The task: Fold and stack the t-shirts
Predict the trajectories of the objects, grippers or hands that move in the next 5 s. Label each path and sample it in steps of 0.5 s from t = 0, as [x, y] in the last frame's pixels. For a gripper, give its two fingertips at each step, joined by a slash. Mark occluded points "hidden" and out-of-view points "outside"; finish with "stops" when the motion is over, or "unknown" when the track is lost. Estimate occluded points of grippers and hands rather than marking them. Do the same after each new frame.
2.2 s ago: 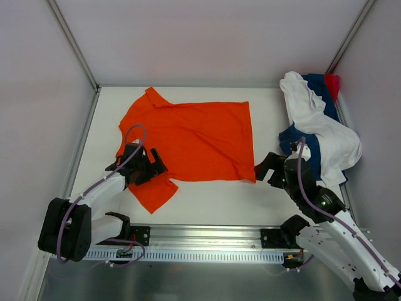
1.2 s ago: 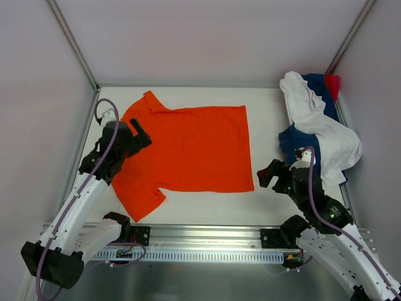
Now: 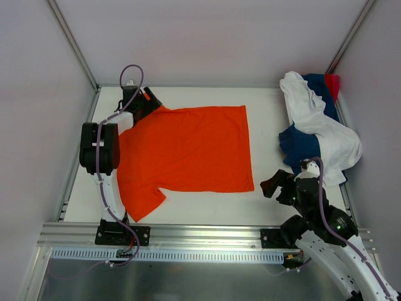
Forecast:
robot's left gripper: [149, 112]/[161, 103] [147, 111]/[159, 103] [152, 109]/[159, 104] [156, 104]/[156, 104] [158, 101]/[158, 101] [157, 91]/[168, 82] [152, 80]/[166, 71] [135, 154]/[154, 143] [137, 207]/[159, 196] [132, 217]/[154, 206] [138, 217]/[158, 205]
robot's right gripper: [262, 183]/[282, 188] [260, 184]/[280, 189] [257, 184]/[277, 189] [256, 185]/[276, 190] [256, 185]/[276, 190] [255, 186]/[275, 191] [253, 184]/[274, 188] [245, 173]/[266, 176] [243, 176]/[264, 179] [232, 178]/[252, 181] [226, 178]/[244, 181]

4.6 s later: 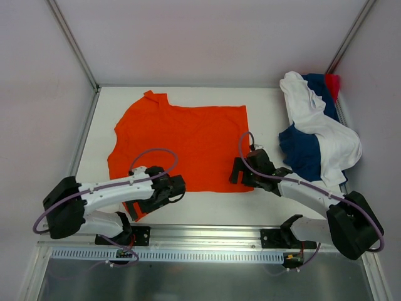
robot's left gripper: [133, 216]/[155, 206] [140, 216]/[158, 204] [143, 213]/[160, 202] [143, 206]/[160, 196] [134, 205]/[149, 193] [136, 208]/[150, 199] [153, 194]/[154, 194] [162, 189]/[162, 189] [167, 189]/[168, 189] stops
robot's right gripper: [230, 179]/[249, 182] [226, 178]/[244, 181] [229, 177]/[248, 180] [230, 177]/[249, 179] [229, 175]/[249, 177] [229, 175]/[249, 177] [230, 175]/[249, 177] [236, 179]/[257, 181] [247, 186]/[268, 193] [239, 185]/[258, 189] [245, 184]/[252, 185]

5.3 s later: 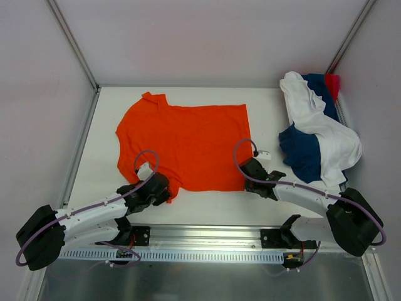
orange t-shirt: [182, 148] [182, 149] [181, 146] [180, 142] [181, 139] [181, 137] [181, 135] stops
robot's left gripper: [169, 195]/[169, 194] [165, 194]/[166, 193] [152, 186]/[153, 186] [148, 174]/[149, 174] [145, 159]/[146, 159] [143, 146]/[144, 146] [145, 139]/[146, 139] [151, 131]/[152, 131] [151, 129]/[153, 129] [131, 124]/[151, 122] [145, 154]/[165, 146]
robot's right gripper: [249, 184]/[249, 184] [251, 180]/[251, 180] [252, 167]/[252, 167] [254, 159]/[254, 159] [252, 153]/[252, 153] [250, 151]/[250, 151] [249, 142]/[249, 142] [249, 144]/[250, 144] [242, 140]/[262, 142] [244, 136]/[263, 139] [242, 140]/[264, 143]

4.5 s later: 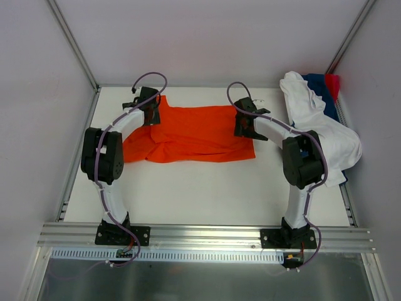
robot's left gripper: [131, 125]/[151, 122] [143, 149]/[163, 141] [136, 172]/[154, 160] [119, 176]/[136, 161] [114, 173]/[128, 159] [120, 162]/[122, 160] [117, 157]/[118, 156] [112, 151]/[112, 151] [138, 145]/[138, 145] [123, 156]/[124, 156] [111, 145]/[113, 144]
robot's right gripper: [243, 136]/[263, 138] [242, 139]/[264, 141] [248, 156]/[270, 159] [250, 159]/[272, 162] [247, 161]/[269, 163] [244, 165]/[266, 166] [243, 166]/[264, 167] [242, 165]/[263, 166] [238, 163]/[259, 163] [240, 164]/[261, 164] [241, 161]/[262, 161]

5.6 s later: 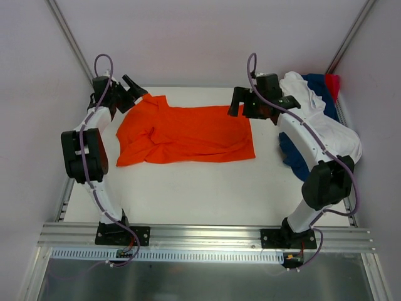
robot's left gripper: [134, 103]/[146, 91] [135, 83]/[148, 72] [139, 103]/[150, 90] [144, 99]/[153, 86] [148, 94]/[151, 89] [152, 92]/[153, 91] [155, 92]/[155, 91] [156, 95]/[156, 94] stops
robot's right gripper: [229, 114]/[249, 115] [231, 156]/[250, 158] [233, 152]/[251, 153] [233, 152]/[252, 153] [233, 152]/[252, 153] [234, 153]/[252, 154] [235, 137]/[254, 139] [242, 103]/[258, 109] [244, 101]/[258, 109] [235, 107]/[250, 114] [238, 106]/[253, 113]

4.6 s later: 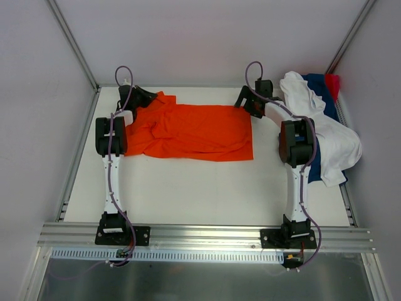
orange t-shirt: [184, 130] [184, 130] [184, 130] [184, 130] [183, 130] [182, 129] [183, 128] [183, 136] [184, 142] stops
robot's left gripper: [157, 95]/[157, 95] [157, 95]/[157, 95] [157, 95]/[157, 95] [157, 95]/[157, 95] [158, 95]/[158, 95] [153, 82]/[153, 82] [148, 84]/[149, 84] [140, 102]/[141, 102] [137, 125]/[137, 124] [137, 149]/[138, 149] [127, 161]/[136, 154]
robot's right gripper: [235, 107]/[251, 114] [239, 106]/[253, 112] [238, 106]/[248, 111] [242, 111]/[242, 111] [242, 114]/[242, 114] [243, 111]/[243, 111] [247, 110]/[247, 110] [249, 122]/[249, 122] [246, 135]/[246, 135] [249, 148]/[250, 148] [244, 147]/[262, 153]

